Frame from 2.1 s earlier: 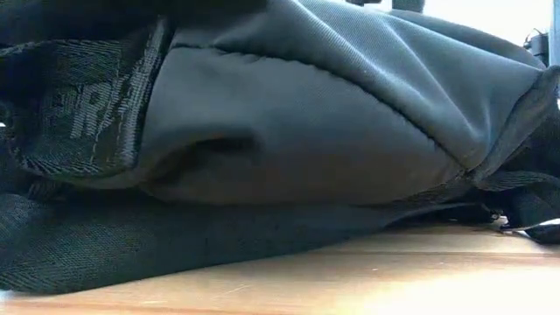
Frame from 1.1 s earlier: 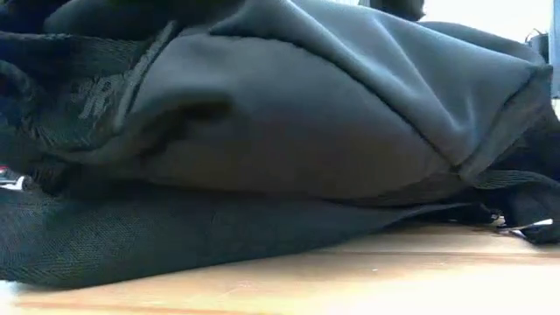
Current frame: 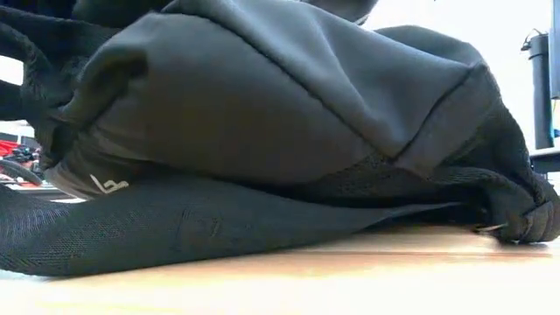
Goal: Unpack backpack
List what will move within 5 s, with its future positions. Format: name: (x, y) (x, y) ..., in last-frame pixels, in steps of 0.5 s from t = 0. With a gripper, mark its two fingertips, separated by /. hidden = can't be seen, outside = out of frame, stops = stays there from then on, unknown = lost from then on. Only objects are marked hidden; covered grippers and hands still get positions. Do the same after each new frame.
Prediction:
black backpack: (256, 125) (254, 128) (253, 131) (251, 133) (251, 134) (254, 134) (253, 137) (260, 136) (267, 136) (274, 138) (280, 138)
left gripper: outside outside outside outside outside outside (116, 24)/(125, 24) (129, 32)/(138, 32) (143, 43)/(152, 43) (158, 58)/(167, 58) (166, 63)/(175, 63)
right gripper: (245, 101)/(280, 114) (247, 108)/(278, 119) (251, 112)/(277, 120) (255, 103)/(282, 111) (245, 101)/(271, 110) (248, 110)/(274, 119) (260, 132)/(286, 143) (271, 136)/(295, 147) (281, 140)/(303, 151) (287, 140)/(309, 151) (301, 139)/(322, 150)

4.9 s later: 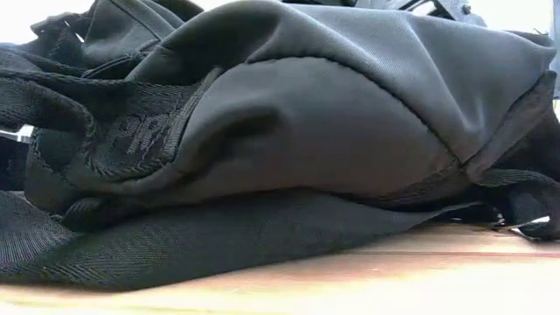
black backpack: (280, 138) (282, 138) (283, 138) (283, 138) (284, 140) (285, 143) (287, 146) (293, 147) (295, 146) (305, 145) (311, 143)
left gripper: (166, 63)/(175, 63) (166, 65)/(175, 65) (165, 67)/(173, 67) (163, 69)/(171, 69) (160, 83)/(170, 83) (154, 108)/(170, 107) (139, 135)/(177, 130) (135, 127)/(180, 121) (144, 105)/(183, 98) (157, 97)/(182, 92) (177, 85)/(189, 82)
right gripper: (297, 140)/(319, 151) (313, 137)/(335, 146) (327, 128)/(349, 135) (340, 120)/(362, 126) (355, 120)/(377, 125) (371, 123)/(393, 128) (389, 126)/(410, 130) (403, 122)/(424, 126) (403, 119)/(424, 123) (407, 112)/(429, 117) (414, 102)/(433, 106)

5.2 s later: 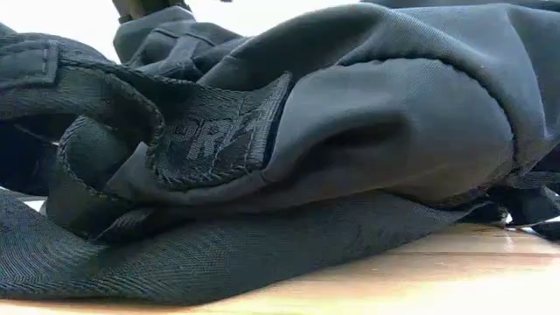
left gripper: (182, 76)/(191, 74) (183, 104)/(192, 102) (187, 101)/(196, 99) (189, 89)/(198, 87) (192, 77)/(202, 76) (195, 76)/(209, 76) (189, 84)/(213, 83) (184, 84)/(212, 82) (182, 77)/(208, 75) (176, 105)/(196, 103) (169, 133)/(184, 132)
right gripper: (416, 96)/(433, 101) (416, 85)/(433, 90) (416, 80)/(433, 84) (416, 75)/(433, 80) (416, 71)/(433, 75) (416, 70)/(433, 74) (416, 67)/(433, 71) (416, 64)/(433, 68) (416, 61)/(433, 66) (414, 53)/(431, 58) (412, 45)/(429, 50)

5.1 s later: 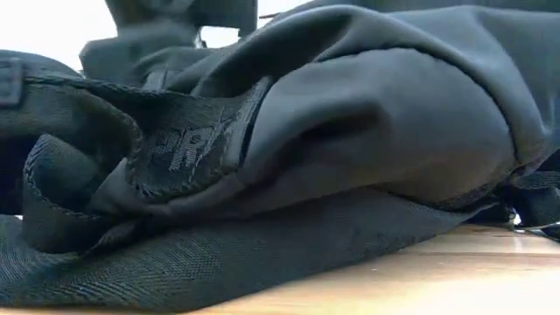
black backpack: (304, 144) (285, 147) (267, 151) stops
left gripper: (168, 139)/(182, 137) (163, 149)/(175, 148) (158, 160)/(168, 158) (158, 153)/(167, 152) (158, 151)/(167, 150) (158, 151)/(166, 150) (157, 151)/(166, 150) (156, 151)/(165, 150) (156, 151)/(165, 150) (160, 150)/(169, 149) (173, 146)/(182, 144)
right gripper: (411, 44)/(429, 48) outside outside (328, 42)/(342, 45) (333, 78)/(355, 83) (336, 98)/(369, 102) (344, 129)/(382, 133) (351, 130)/(389, 135) (359, 123)/(394, 129) (352, 118)/(382, 132) (340, 119)/(370, 136)

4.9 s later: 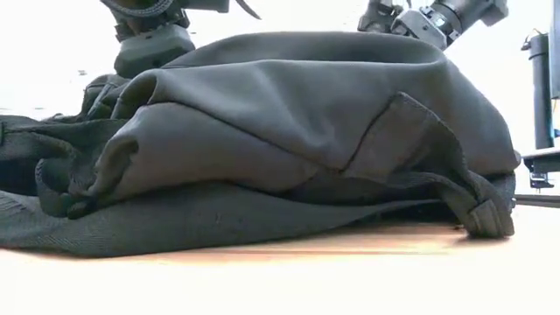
left gripper: (172, 146)/(181, 144) (175, 145)/(184, 144) (177, 145)/(186, 144) (179, 145)/(188, 144) (181, 146)/(190, 144) stops
right gripper: (341, 118)/(372, 136) (335, 121)/(364, 138) (341, 130)/(366, 145) (359, 132)/(381, 144) (387, 138)/(404, 144) (389, 138)/(404, 144) (389, 137)/(404, 144) (385, 133)/(400, 139) (383, 132)/(398, 138) (376, 127)/(391, 133) outside

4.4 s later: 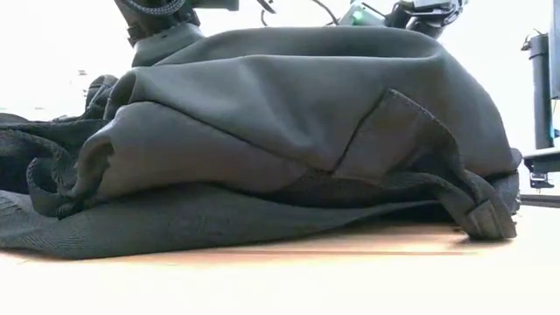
left gripper: (185, 145)/(194, 144) (185, 145)/(194, 144) (185, 145)/(194, 144) (185, 145)/(194, 144) (175, 138)/(184, 136) (164, 131)/(174, 129) (159, 119)/(170, 116) (165, 98)/(174, 95) (170, 77)/(178, 74) (172, 73)/(181, 70) (173, 73)/(182, 70)
right gripper: (376, 127)/(391, 133) outside outside outside outside outside (420, 128)/(442, 136) (432, 142)/(454, 149) (444, 156)/(466, 161) (433, 146)/(455, 153) (420, 133)/(442, 142)

